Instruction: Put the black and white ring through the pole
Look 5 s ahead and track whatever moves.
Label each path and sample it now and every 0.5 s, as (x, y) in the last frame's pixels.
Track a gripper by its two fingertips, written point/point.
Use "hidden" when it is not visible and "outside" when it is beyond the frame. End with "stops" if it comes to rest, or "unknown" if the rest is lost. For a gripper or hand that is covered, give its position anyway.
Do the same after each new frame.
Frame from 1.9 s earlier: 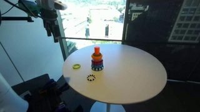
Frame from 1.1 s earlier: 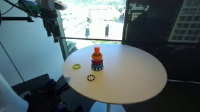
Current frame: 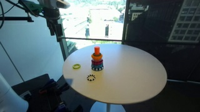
gripper: (59, 42)/(53, 36) (67, 42)/(61, 36) (75, 44)/(69, 39) (80, 50)/(75, 45) (84, 58)/(79, 53) (85, 62)/(81, 56) (85, 64)/(81, 58) (87, 69)/(84, 63) (90, 75)/(87, 68) (91, 79)/(88, 72) (92, 79)/(89, 72)

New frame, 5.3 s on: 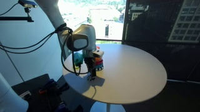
black and white striped ring: (91, 78) (91, 78) (91, 78) (91, 77) (91, 76) (90, 71) (91, 64) (92, 55) (94, 49) (95, 47) (96, 45)
gripper: (93, 80)/(89, 73) (94, 80)/(90, 73) (94, 81)/(90, 73) (94, 80)/(91, 75) (94, 79)/(92, 74) (93, 75)/(91, 70) (94, 67)/(92, 63) (96, 58)/(93, 54) (97, 49)/(94, 45) (98, 43)/(95, 41) (98, 46)/(96, 43)

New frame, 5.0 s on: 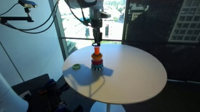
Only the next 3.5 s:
black and white striped ring: (96, 45) (96, 48) (97, 51) (97, 54) stops
gripper: (98, 46)/(96, 43) (99, 49)/(97, 46) (99, 50)/(96, 47) (96, 49)/(92, 45) (91, 50)/(87, 47) (87, 47)/(82, 44) (84, 45)/(79, 42) (84, 46)/(80, 42)

